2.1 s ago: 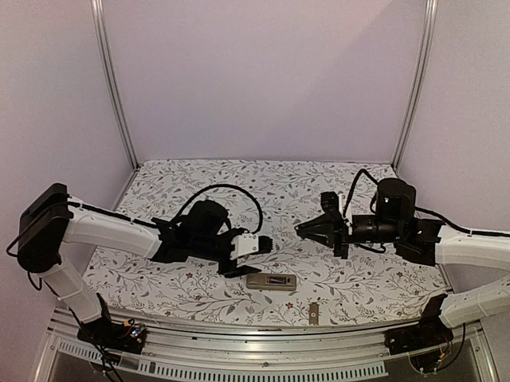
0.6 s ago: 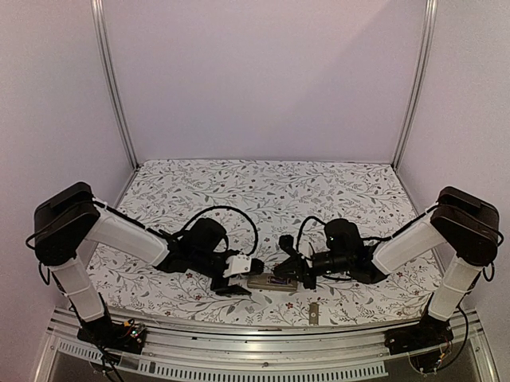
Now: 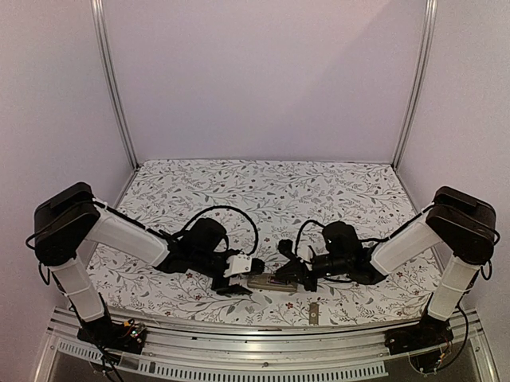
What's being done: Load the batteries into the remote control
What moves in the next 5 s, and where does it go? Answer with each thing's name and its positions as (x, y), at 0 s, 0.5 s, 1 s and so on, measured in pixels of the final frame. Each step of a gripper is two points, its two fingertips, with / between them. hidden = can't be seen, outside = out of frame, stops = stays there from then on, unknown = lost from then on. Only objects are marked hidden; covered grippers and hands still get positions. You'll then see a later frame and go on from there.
robot's left gripper: (253, 271)/(251, 293) (254, 271)/(251, 293) (254, 271)/(251, 293) (258, 269)/(255, 294) (258, 272)/(256, 293) (270, 273)/(265, 297) (276, 281)/(269, 304) (278, 280)/(271, 304) (279, 275)/(274, 298) (279, 279)/(275, 294) (279, 281)/(275, 294)
robot's right gripper: (277, 274)/(277, 273) (277, 275)/(277, 274) (277, 276)/(278, 274) (277, 277)/(277, 276) (278, 278)/(278, 277) (279, 279)/(279, 278) (280, 281)/(280, 280) stops

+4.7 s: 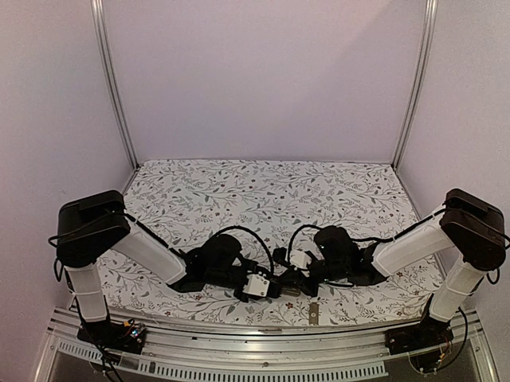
robot's left gripper: (279, 280)/(276, 293) (279, 282)/(276, 295) (280, 281)/(276, 295) (281, 275)/(276, 294) (276, 278)/(275, 283) (274, 276)/(273, 280) (275, 277)/(274, 282) (277, 278)/(276, 282) stops
robot's right gripper: (280, 283)/(281, 279) (283, 284)/(284, 281) (282, 283)/(282, 281) (282, 283)/(283, 281) (282, 283)/(283, 281) (282, 283)/(283, 281) (283, 282)/(283, 280) (283, 282)/(284, 280) (284, 282)/(286, 279) (289, 285)/(291, 282) (288, 283)/(289, 282)

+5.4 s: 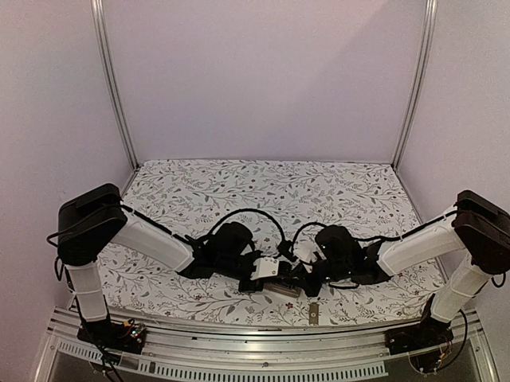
robot's left gripper: (279, 281)/(279, 281) (279, 281)/(279, 282) (279, 281)/(279, 282) (280, 281)/(280, 282) (280, 281)/(280, 282) (280, 282)/(280, 282) (279, 279)/(279, 281) (279, 251)/(279, 271) (261, 260)/(259, 289) (261, 272)/(260, 292) (261, 274)/(262, 292)
robot's right gripper: (286, 280)/(286, 280) (289, 282)/(289, 282) (293, 262)/(302, 256) (295, 277)/(302, 275) (290, 280)/(295, 279) (287, 282)/(291, 280) (283, 280)/(287, 278) (287, 268)/(294, 265) (310, 262)/(319, 260) (317, 282)/(325, 280) (315, 289)/(323, 286)

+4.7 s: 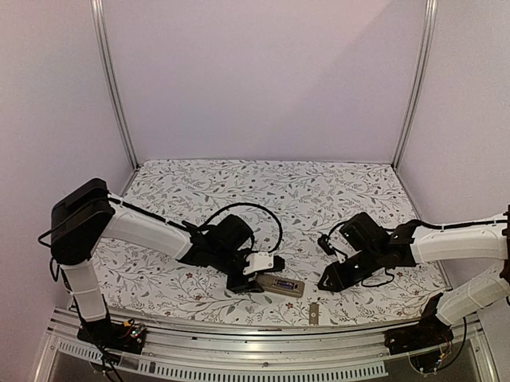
grey battery cover: (313, 314) (313, 314) (313, 314) (313, 314) (309, 311) (308, 310) (312, 310) (310, 305) (308, 300) (306, 294) (288, 228)
robot's left gripper: (262, 274)/(262, 292) (257, 271)/(258, 294) (243, 245)/(248, 273) (238, 229)/(247, 257) (238, 231)/(247, 259) (239, 233)/(247, 260) (239, 235)/(247, 263) (238, 236)/(246, 264) (238, 237)/(246, 264) (241, 237)/(249, 263) (262, 195)/(274, 223)
robot's right gripper: (319, 287)/(326, 284) (306, 286)/(314, 281) (310, 291)/(309, 278) (314, 309)/(312, 299) (312, 304)/(312, 301) (313, 305)/(313, 301) (312, 301)/(312, 299) (312, 301)/(312, 298) (311, 302)/(311, 301) (307, 284)/(307, 284) (294, 194)/(294, 194)

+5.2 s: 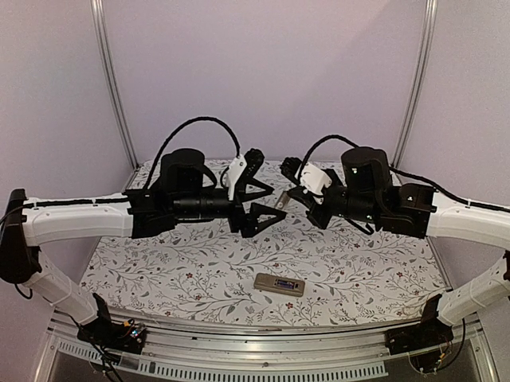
grey battery cover: (281, 202) (280, 200) hidden hidden (257, 211) (256, 212) (254, 213) (264, 225) (277, 241) (286, 257) (295, 273)
robot's left gripper: (272, 191)/(284, 215) (279, 202)/(283, 208) (278, 203)/(278, 203) (257, 216)/(257, 216) (253, 210)/(253, 210) (253, 211)/(254, 211) (254, 213)/(254, 213) (251, 209)/(259, 243) (251, 243)/(252, 277) (262, 261)/(258, 293) (264, 272)/(260, 297)
robot's right gripper: (289, 193)/(289, 193) (287, 191)/(287, 191) (283, 199)/(290, 186) (283, 194)/(296, 175) (262, 218)/(274, 204) (256, 215)/(263, 208) (255, 217)/(258, 213) (263, 224)/(266, 220) (294, 269)/(295, 262) (296, 282)/(298, 275) (297, 279)/(298, 272)

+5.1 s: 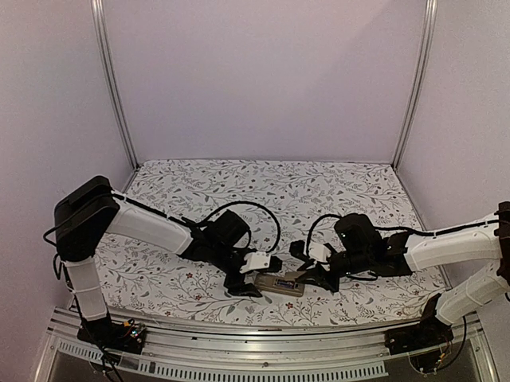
grey remote control: (279, 284) (276, 284) (272, 283) (270, 283) (270, 283) (270, 283) (269, 282) stops
grey battery cover: (296, 275) (293, 277) (288, 278) (280, 279) (277, 279) (277, 279) (276, 279) stops
robot's left gripper: (264, 272)/(260, 296) (263, 275)/(261, 289) (253, 275)/(252, 290) (252, 271)/(252, 294) (252, 273)/(251, 295) (252, 273)/(251, 296) (252, 274)/(252, 296) (253, 275)/(252, 296) (254, 275)/(253, 296) (256, 269)/(254, 293) (260, 271)/(258, 294)
robot's right gripper: (297, 279)/(298, 272) (296, 277)/(297, 270) (291, 279)/(291, 272) (283, 282)/(283, 276) (279, 281)/(280, 275) (279, 283)/(280, 277) (279, 284)/(280, 278) (277, 282)/(278, 276) stops

